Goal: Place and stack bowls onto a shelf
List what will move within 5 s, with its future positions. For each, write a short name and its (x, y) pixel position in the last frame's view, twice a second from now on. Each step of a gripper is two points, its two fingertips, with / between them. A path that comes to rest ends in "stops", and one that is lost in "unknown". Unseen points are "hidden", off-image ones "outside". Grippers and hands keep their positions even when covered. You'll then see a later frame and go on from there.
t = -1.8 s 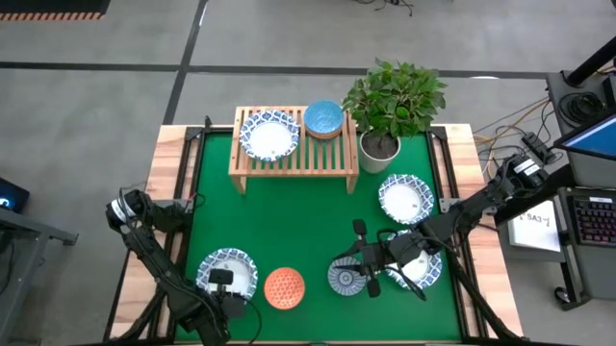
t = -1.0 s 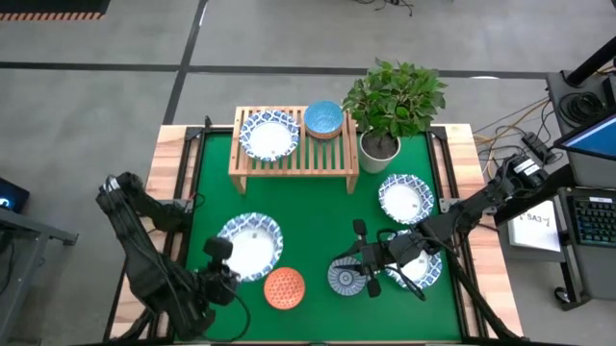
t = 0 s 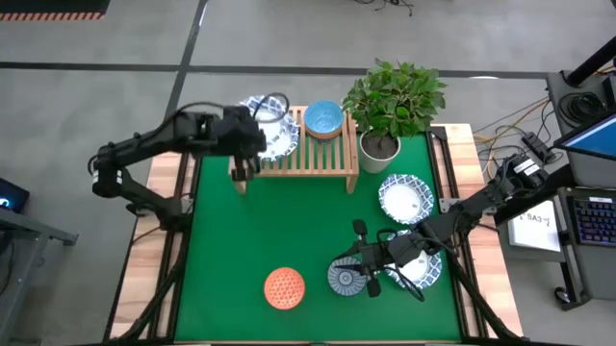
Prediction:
robot's left gripper: (259, 145)/(259, 145) (265, 147)/(265, 147) (265, 141)/(266, 148) (260, 151)/(261, 162) (259, 182)/(259, 194) (262, 225)/(260, 237) stops
robot's right gripper: (334, 266)/(333, 261) (334, 264)/(333, 259) (334, 264)/(333, 259) (334, 264)/(333, 259) (332, 259)/(331, 254) (333, 261)/(333, 256) (333, 285)/(333, 280) (345, 306)/(346, 302) (346, 306)/(346, 301) (341, 298)/(341, 297) (335, 294)/(335, 294)

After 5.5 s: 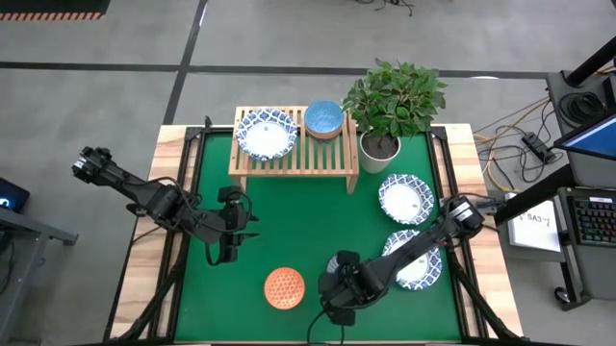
gray striped bowl: (346, 271) (346, 271) (327, 266) (301, 227) (289, 155) (315, 111) (321, 107) (322, 112) stops
robot's right gripper: (334, 294)/(335, 286) (334, 293)/(335, 285) (327, 291)/(327, 291) (303, 260)/(303, 260) (287, 179)/(287, 179) (308, 125)/(309, 125) (312, 123)/(312, 123) (313, 126)/(315, 123) (314, 125)/(316, 122) (309, 127)/(314, 121) (306, 128)/(313, 120)

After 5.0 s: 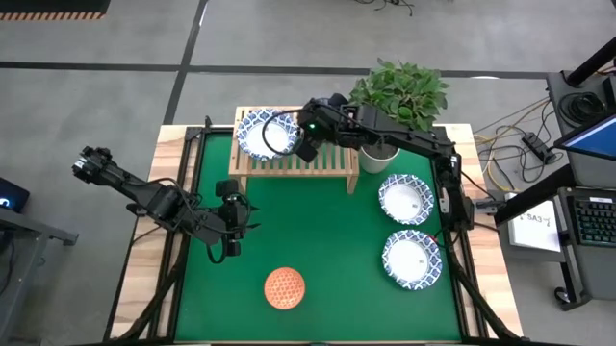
robot's left gripper: (259, 211)/(260, 223) (259, 211)/(260, 223) (259, 211)/(259, 223) (259, 212)/(260, 224) (258, 224)/(259, 235) (259, 242)/(259, 254) stops
robot's right gripper: (306, 128)/(313, 120) (302, 122)/(303, 121) (305, 123)/(305, 123) (305, 125)/(305, 125) (309, 158)/(309, 158) (324, 215)/(324, 215) (345, 218)/(345, 218) (376, 215)/(376, 215) (391, 210)/(393, 208) (382, 214)/(390, 207) (383, 213)/(386, 210)

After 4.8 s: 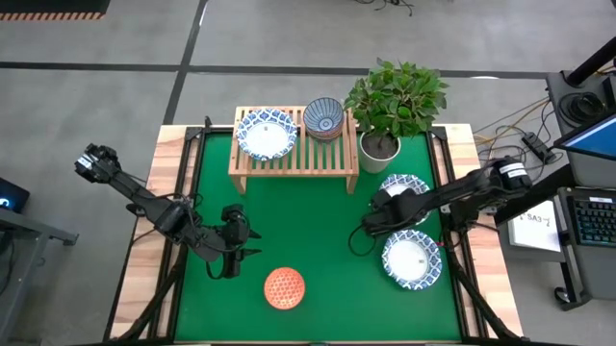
blue-patterned white plate: (405, 199) (397, 205) (357, 223) (320, 253) (313, 260) (310, 257) (297, 227) (280, 192) (264, 157) (257, 139) (261, 127)
robot's left gripper: (261, 239)/(261, 251) (262, 239)/(261, 251) (266, 241)/(265, 253) (277, 252)/(273, 265) (291, 256)/(288, 269) (292, 263)/(291, 265) (291, 262)/(291, 262) (277, 237)/(277, 237) (261, 177)/(261, 177) (259, 143)/(259, 143) (261, 131)/(261, 134)
robot's right gripper: (381, 213)/(388, 208) (379, 214)/(379, 214) (356, 224)/(356, 224) (327, 266)/(327, 266) (322, 273)/(322, 273) (321, 271)/(321, 271) (327, 269)/(323, 258) (345, 267)/(340, 256) (345, 282)/(341, 272) stops

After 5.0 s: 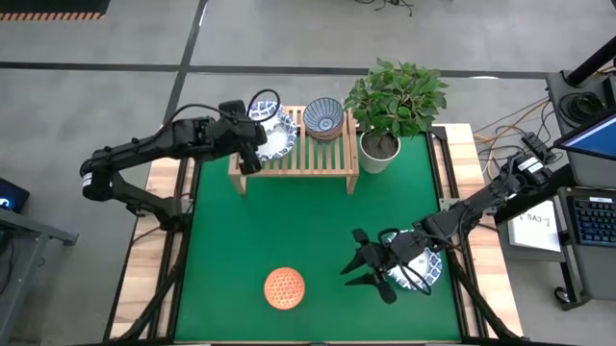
orange patterned bowl: (284, 288) (284, 288) (284, 288) (284, 288) (284, 288) (282, 289) (280, 290) (280, 286) (290, 263) (295, 185) (299, 116)
robot's left gripper: (261, 131)/(261, 134) (262, 132)/(264, 140) (258, 140)/(262, 156) (259, 191)/(261, 205) (275, 250)/(274, 265) (281, 258)/(281, 272) (279, 268)/(279, 276) (279, 271)/(279, 271) (291, 242)/(291, 243) (304, 177)/(304, 177) (286, 95)/(286, 95)
robot's right gripper: (345, 285)/(341, 276) (346, 286)/(342, 277) (343, 283)/(340, 274) (335, 264)/(334, 256) (331, 274)/(331, 266) (331, 283)/(328, 274) (333, 283)/(329, 275) (333, 282)/(331, 275) (336, 279)/(334, 276) (348, 269)/(347, 268) (350, 266)/(349, 265)

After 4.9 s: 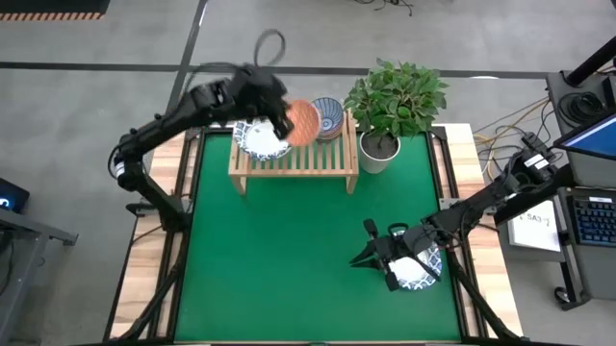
orange patterned bowl: (299, 122) (299, 98) (310, 99) (316, 102) (320, 108) stops
robot's left gripper: (291, 108)/(291, 109) (288, 82)/(288, 82) (300, 83)/(300, 84) (306, 91)/(306, 91) (309, 96)/(310, 97) (310, 97)/(312, 99) (310, 94)/(313, 99) (308, 90)/(313, 97) (306, 128)/(307, 131) (303, 195)/(303, 197) (272, 244)/(271, 246)

